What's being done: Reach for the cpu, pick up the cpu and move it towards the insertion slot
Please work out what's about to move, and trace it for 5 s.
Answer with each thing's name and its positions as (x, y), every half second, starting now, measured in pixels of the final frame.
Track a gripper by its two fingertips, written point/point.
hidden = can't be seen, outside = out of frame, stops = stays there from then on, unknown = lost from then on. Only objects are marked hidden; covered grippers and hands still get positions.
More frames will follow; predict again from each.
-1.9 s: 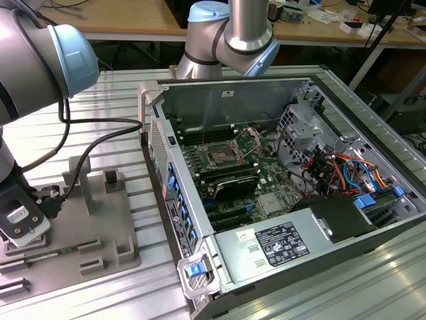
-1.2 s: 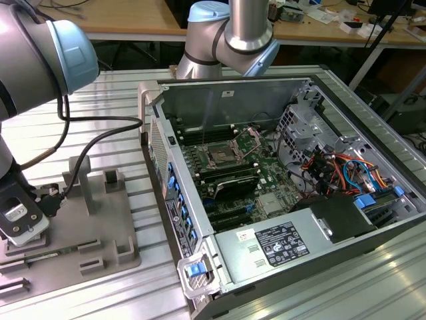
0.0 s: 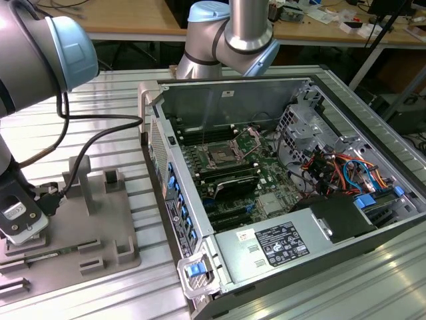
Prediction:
gripper: (45, 230)/(15, 237) (44, 228)/(14, 236) (44, 228)/(13, 235) (43, 227)/(13, 234) (43, 226)/(12, 234) (42, 225)/(11, 233) (42, 225)/(11, 232) (42, 225)/(11, 232) (41, 224)/(10, 231) (40, 222)/(8, 230) (39, 221)/(7, 228)

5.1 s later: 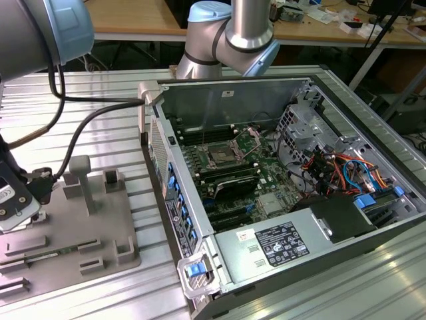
silver cpu chip: (17, 220) (17, 219) (16, 218) (15, 216) (14, 215) (14, 214) (13, 213) (12, 212) (11, 210) stops
gripper: (39, 221)/(7, 228) (38, 219)/(5, 227) (38, 219)/(5, 227) (37, 218)/(4, 226) (36, 216)/(3, 224) (36, 216)/(3, 224) (35, 215)/(2, 223) (34, 214)/(0, 221) stops

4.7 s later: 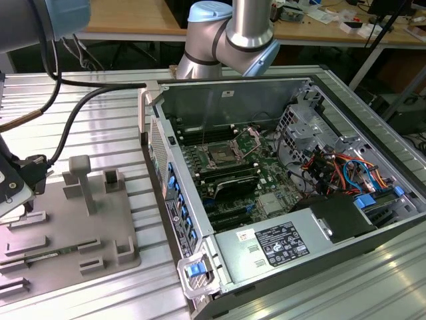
silver cpu chip: (11, 209) (9, 207) (8, 205) (6, 203) (5, 201) (4, 199) (3, 196) (2, 194) (2, 192) stops
gripper: (33, 213)/outside (32, 211)/outside (31, 209)/outside (29, 207)/outside (28, 206)/outside (27, 204)/outside (24, 201)/outside (22, 198)/outside stops

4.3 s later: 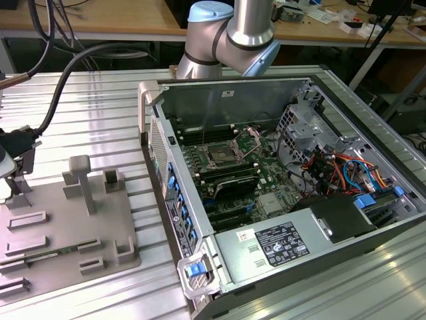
silver cpu chip: (1, 191) (1, 190) (1, 189) (0, 188) (0, 188) (0, 186) (0, 185) (0, 182) hidden hidden hidden
gripper: (21, 197)/outside (21, 196)/outside (20, 195)/outside (20, 195)/outside (19, 194)/outside (19, 193)/outside (18, 192)/outside (16, 189)/outside stops

